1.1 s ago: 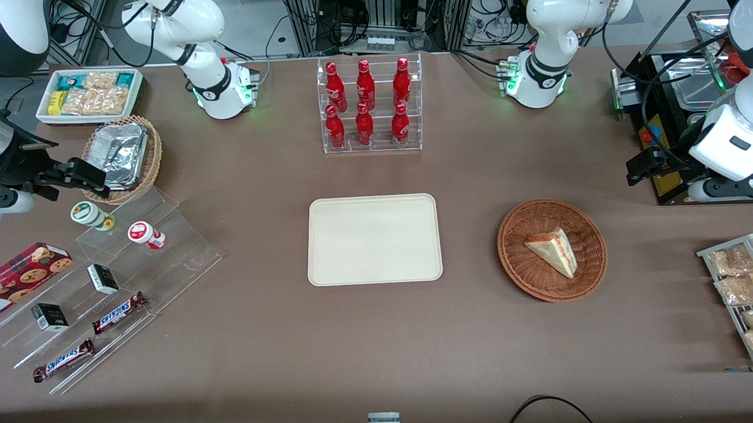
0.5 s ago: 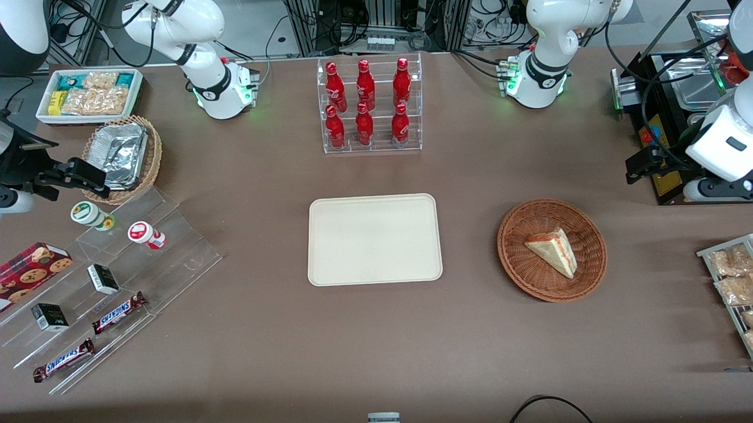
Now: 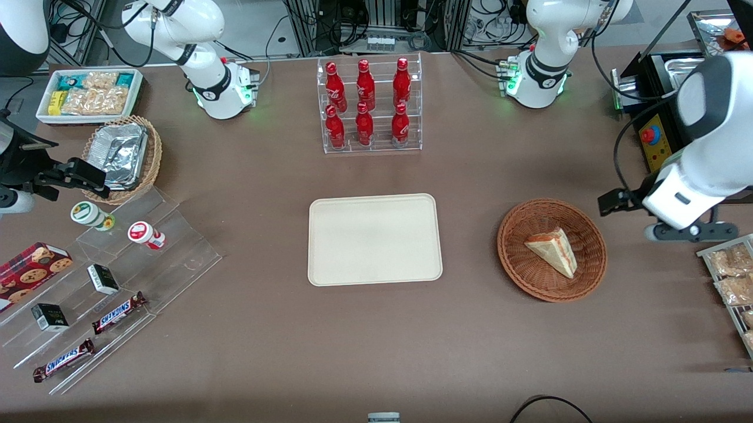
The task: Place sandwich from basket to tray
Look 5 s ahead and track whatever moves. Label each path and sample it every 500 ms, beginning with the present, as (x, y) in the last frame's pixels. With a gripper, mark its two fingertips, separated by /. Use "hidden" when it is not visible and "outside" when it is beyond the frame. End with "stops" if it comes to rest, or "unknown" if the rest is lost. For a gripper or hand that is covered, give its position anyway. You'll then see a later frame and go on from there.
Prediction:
triangular sandwich: (554, 250) (554, 250) (554, 250) (554, 250) (554, 250) (560, 250) (518, 240) (446, 234) (406, 230) (382, 226) (378, 230)
gripper: (603, 212)/(647, 211) (573, 234)/(609, 225) (556, 242)/(584, 226) (550, 245)/(574, 226) (545, 249)/(562, 234) (555, 246)/(561, 241) (522, 230)/(528, 227) (436, 216)/(442, 214) (394, 214)/(399, 213) (378, 211)/(383, 211) (376, 218)/(381, 218)

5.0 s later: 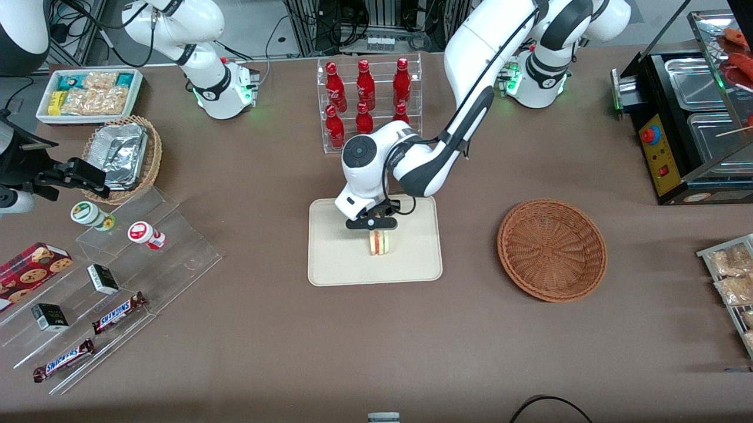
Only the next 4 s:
gripper: (376, 218)/(381, 218) (370, 220)/(387, 219) (360, 223)/(392, 221) (397, 222)/(434, 214) (471, 213)/(512, 200) (551, 200)/(596, 188) (609, 189)/(657, 181) (634, 172)/(683, 167) (636, 165)/(685, 160)

